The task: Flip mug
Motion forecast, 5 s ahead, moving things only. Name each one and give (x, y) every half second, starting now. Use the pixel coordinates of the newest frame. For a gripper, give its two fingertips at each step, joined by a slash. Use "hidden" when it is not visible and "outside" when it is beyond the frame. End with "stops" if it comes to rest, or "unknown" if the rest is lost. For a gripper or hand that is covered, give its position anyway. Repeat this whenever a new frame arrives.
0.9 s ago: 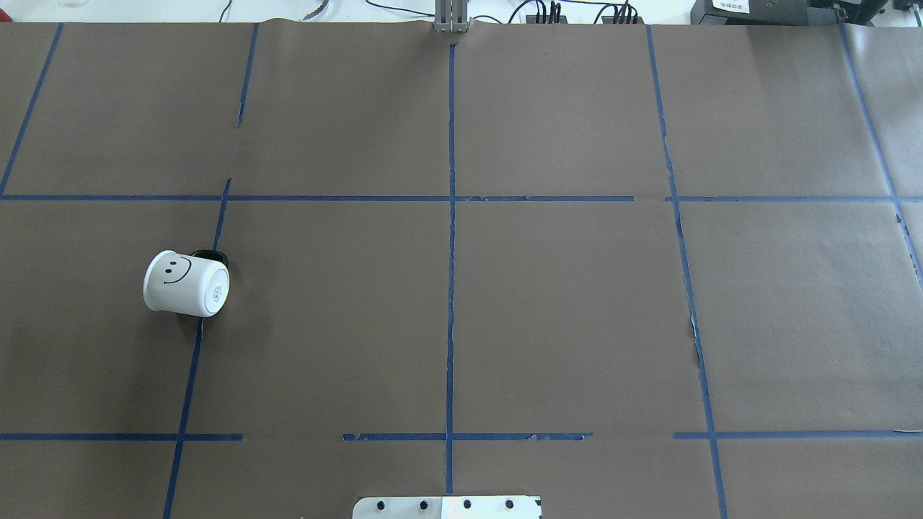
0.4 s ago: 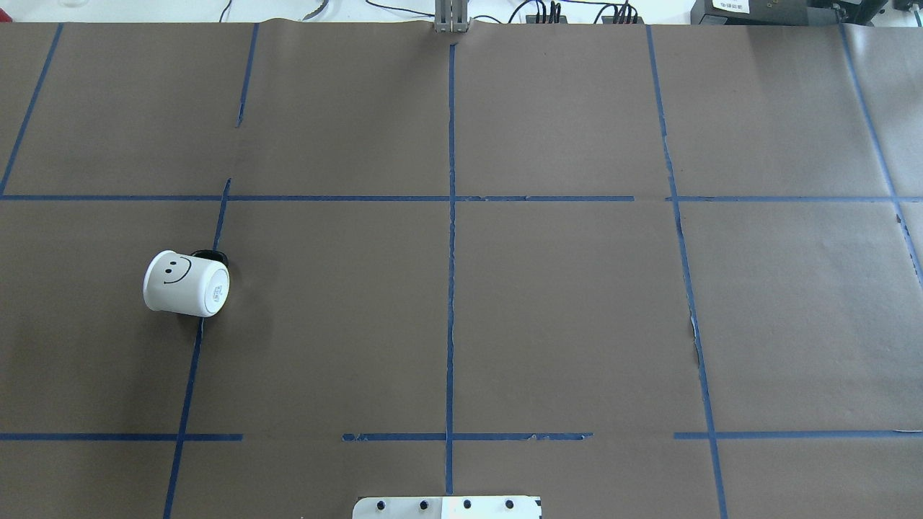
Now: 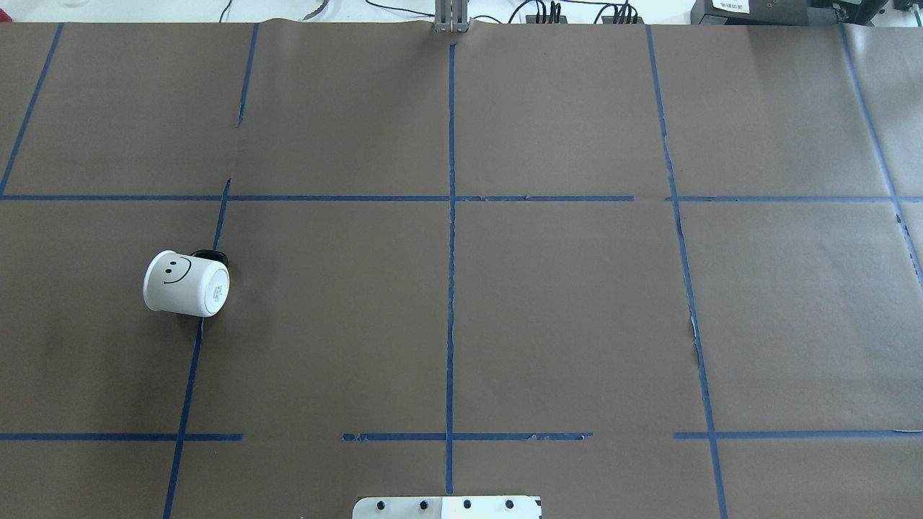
white smiley mug with black handle: (186, 283) (186, 283) (186, 283) (186, 283) (186, 283) (186, 283) (198, 289) (232, 285) (288, 262) (344, 238) (395, 239)
robot's left gripper: outside outside (35, 218)/(81, 216) (111, 254)/(141, 251) (149, 269)/(167, 267) (174, 278)/(187, 276) (199, 291)/(204, 288) (246, 279)/(246, 278) (297, 252)/(298, 251) (366, 221)/(368, 219) (427, 228)/(430, 226)

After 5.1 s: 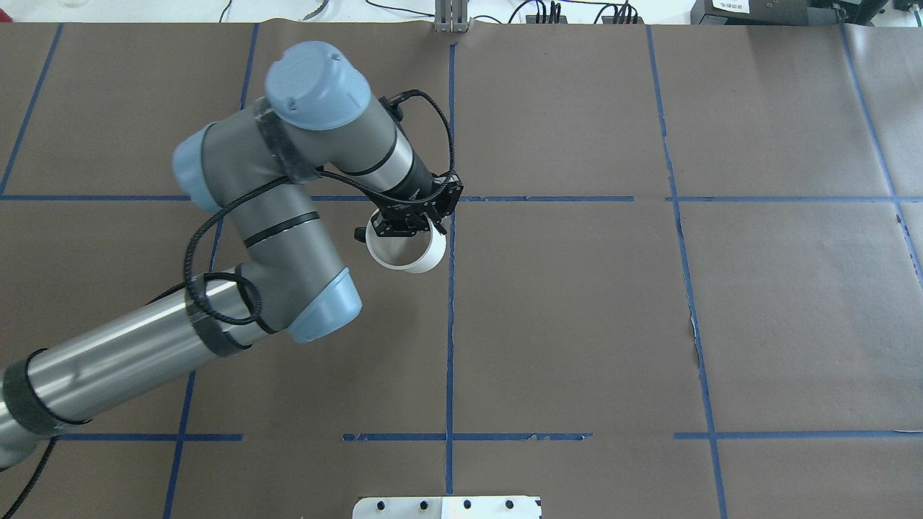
white smiley mug with black handle: (405, 239) (436, 254) (443, 267) stops
robot's left gripper: (436, 231)/(439, 230) (460, 252)/(463, 251) (458, 266)/(474, 261) (386, 225)/(446, 214) (124, 136)/(188, 150) outside outside outside outside outside outside

